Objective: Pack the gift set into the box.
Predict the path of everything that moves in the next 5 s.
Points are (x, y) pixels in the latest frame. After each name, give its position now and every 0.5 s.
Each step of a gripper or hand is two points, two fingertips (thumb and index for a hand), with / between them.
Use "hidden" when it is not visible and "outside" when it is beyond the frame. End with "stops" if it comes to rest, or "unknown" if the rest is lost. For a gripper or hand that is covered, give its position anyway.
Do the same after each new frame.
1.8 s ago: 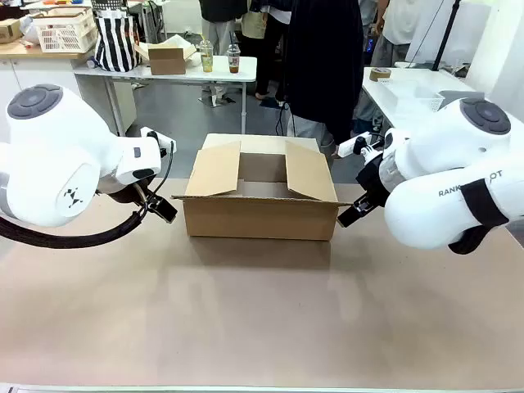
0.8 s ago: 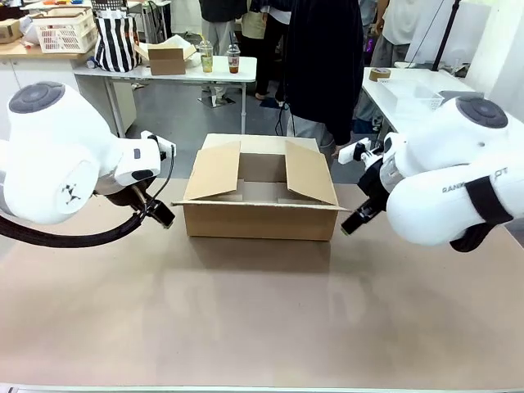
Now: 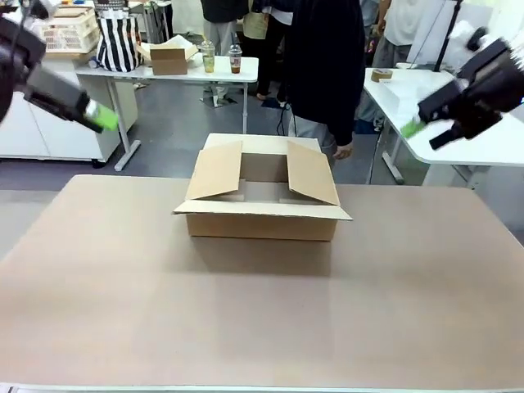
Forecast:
white marker with black cap: hidden hidden (463, 120) (463, 120) (463, 120) (459, 120) (442, 120) hidden hidden hidden hidden
yellow highlighter: hidden hidden hidden (471, 114) (471, 114) (471, 114) (471, 114) (471, 114) (471, 114) (471, 114) (464, 106)
hand on the left: (345, 153)/(337, 158) (343, 153)/(335, 158) (341, 152)/(333, 157) (344, 152)/(337, 157) (408, 132)/(411, 134) (455, 116)/(463, 118) (435, 112)/(430, 117) (418, 83)/(412, 89) (413, 95)/(409, 99) (449, 106)/(453, 109) (457, 103)/(464, 104)
robot's left gripper: (112, 136)/(101, 134) (117, 134)/(105, 134) (74, 49)/(94, 98) (72, 40)/(94, 95) (73, 40)/(94, 95) (204, 124)/(176, 149) (242, 167)/(209, 169) (236, 161)/(202, 167) (259, 165)/(222, 165) (253, 163)/(217, 155) (246, 170)/(213, 161)
robot's right gripper: (430, 151)/(402, 141) (426, 153)/(398, 141) (465, 119)/(467, 64) (471, 106)/(480, 43) stops

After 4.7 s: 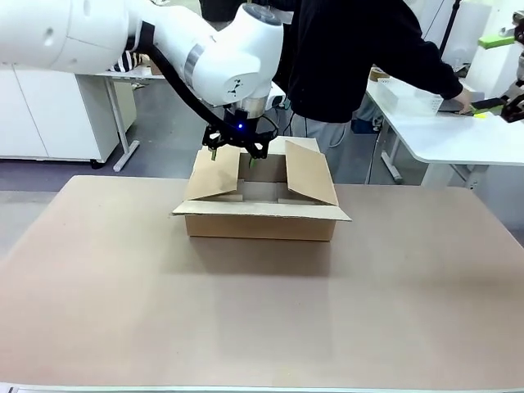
grey pouch with black zipper: (460, 101) (460, 101) (460, 101) (460, 101) (460, 101) (460, 101) (461, 101) (456, 81) (442, 41) hidden (414, 94)
yellow highlighter: (471, 114) (459, 100) (447, 86) (437, 75) hidden hidden hidden hidden hidden hidden hidden
hand on the left: (463, 111)/(470, 113) (453, 99)/(460, 98) (443, 87)/(450, 84) (432, 80)/(437, 76) (417, 92)/(415, 95) (431, 89)/(429, 96) (449, 94)/(454, 102) (443, 85)/(450, 87) (428, 59)/(438, 49) outside (427, 89)/(436, 93)
robot's left gripper: (251, 167)/(217, 159) (240, 170)/(207, 160) (233, 164)/(200, 152) (212, 142)/(177, 129) (188, 141)/(150, 134) (179, 155)/(142, 156) (181, 153)/(147, 165) (178, 145)/(151, 164) stops
robot's right gripper: (472, 108)/(481, 46) (472, 108)/(481, 46) (472, 108)/(481, 46) (472, 108)/(481, 46) (472, 108)/(481, 47) (473, 108)/(481, 47) (473, 108)/(481, 47) (473, 108)/(481, 47) (439, 108)/(438, 52) (315, 160)/(287, 152) (340, 159)/(312, 160)

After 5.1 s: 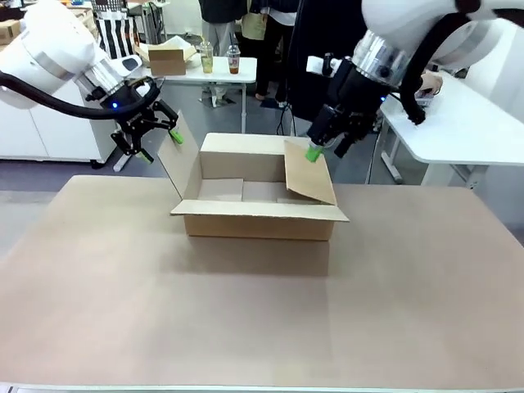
hand on the left: (427, 89)/(436, 93) outside outside outside outside outside outside outside outside outside (424, 102)/(417, 110)
robot's right gripper: (336, 157)/(309, 159) (300, 158)/(270, 168) (300, 158)/(270, 168) (298, 160)/(268, 173) (324, 142)/(288, 152) (310, 152)/(276, 162) (312, 158)/(280, 172) (337, 131)/(305, 149) (369, 129)/(334, 144) (370, 136)/(334, 150) (372, 147)/(337, 154)

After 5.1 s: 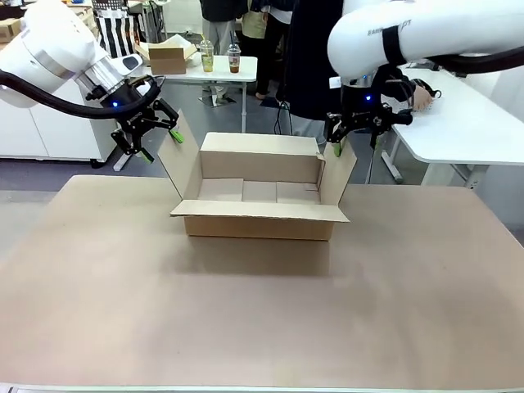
white plastic basket: (408, 97) (385, 98) (362, 98) (334, 99) (298, 100) (275, 113) (265, 144) (261, 185) stops
grey pouch with black zipper: (413, 94) (391, 95) (368, 97) (339, 97) (300, 97) (276, 109) (267, 145) (262, 195) (262, 198) stops
small white case: hidden hidden hidden (323, 92) (281, 92) hidden hidden (244, 177) (243, 180) stops
hand on the left: (424, 102)/(417, 110) (391, 99)/(386, 107) (359, 96)/(356, 104) (317, 93)/(316, 101) (263, 90)/(261, 99) (227, 99)/(221, 106) (211, 130)/(201, 136) (209, 176)/(199, 183) outside outside outside
hand on the right: outside outside outside (349, 82)/(359, 85) (328, 87)/(336, 90) (321, 101)/(330, 106) (319, 134)/(329, 140) (312, 176)/(322, 185) outside outside outside
robot's right gripper: (372, 150)/(337, 155) (379, 167)/(348, 159) (382, 167)/(354, 153) stops

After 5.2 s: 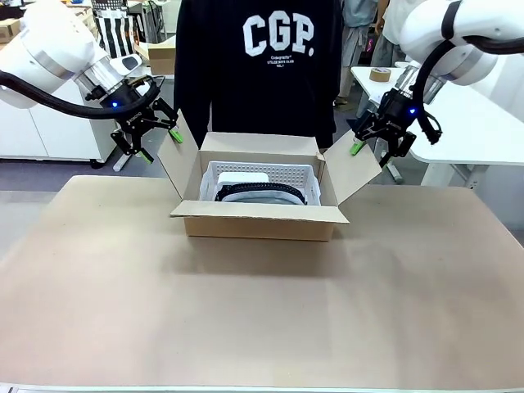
brown cardboard box: (262, 184) (262, 184) (262, 184) (261, 185) (260, 186) (260, 186) (260, 186) (260, 186) (260, 188) (260, 196) (260, 196)
hand on the left: outside outside outside outside outside (180, 152)/(185, 163) (195, 140)/(186, 155) (200, 148)/(193, 157) (206, 153)/(199, 160) (213, 151)/(199, 160) (229, 158)/(212, 169)
hand on the right: outside outside outside outside (343, 173)/(342, 180) (358, 165)/(351, 170) (332, 156)/(331, 167) (322, 159)/(325, 167) (314, 160)/(323, 167) (302, 155)/(320, 166) (270, 151)/(275, 166)
robot's left gripper: (182, 144)/(154, 162) (182, 144)/(154, 162) (182, 144)/(154, 162) (168, 91)/(143, 118) outside/(34, 50) (22, 29)/(43, 90) (19, 20)/(42, 84) stops
robot's right gripper: (380, 168)/(353, 155) (380, 168)/(353, 155) (380, 168)/(353, 155) (396, 128)/(372, 105) (493, 68)/(496, 12) (502, 88)/(509, 34) (505, 82)/(512, 26) stops

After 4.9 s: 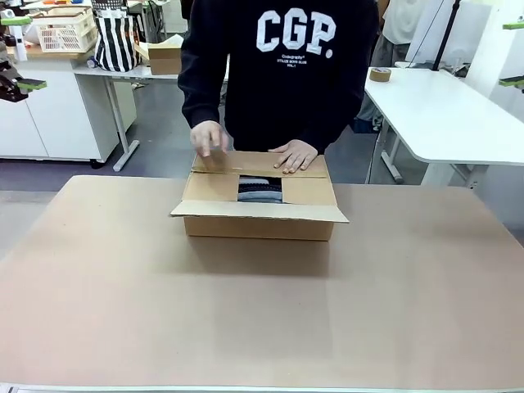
brown cardboard box: (260, 196) (260, 196) (260, 196) (261, 203) (262, 209) (263, 216) (261, 224) (260, 233) stops
hand on the left: (224, 150)/(206, 157) (250, 193)/(234, 216) (244, 178)/(238, 188) (239, 173)/(229, 181) (235, 169)/(219, 174) (230, 165)/(210, 167) (231, 170)/(210, 172) (232, 175)/(211, 177) stops
hand on the right: (269, 151)/(275, 166) (273, 153)/(275, 167) (273, 153)/(275, 168) (275, 157)/(282, 170) (277, 161)/(288, 172) (278, 165)/(295, 174) (280, 171)/(296, 180) (282, 177)/(298, 185) stops
robot's left gripper: (19, 21)/(42, 84) (19, 21)/(42, 84) (19, 21)/(42, 84) (19, 21)/(42, 84) (19, 21)/(42, 84) (19, 21)/(42, 84) (19, 21)/(42, 84) (19, 21)/(42, 84) (19, 21)/(42, 84) (19, 21)/(42, 84) (33, 25)/(52, 83)
robot's right gripper: (505, 82)/(512, 26) (505, 82)/(512, 26) (505, 82)/(512, 26) (505, 82)/(512, 26) (505, 82)/(512, 26) (505, 82)/(512, 26) (505, 82)/(512, 26) (505, 82)/(512, 26) (505, 82)/(512, 26) (505, 82)/(512, 26) (488, 78)/(496, 24)

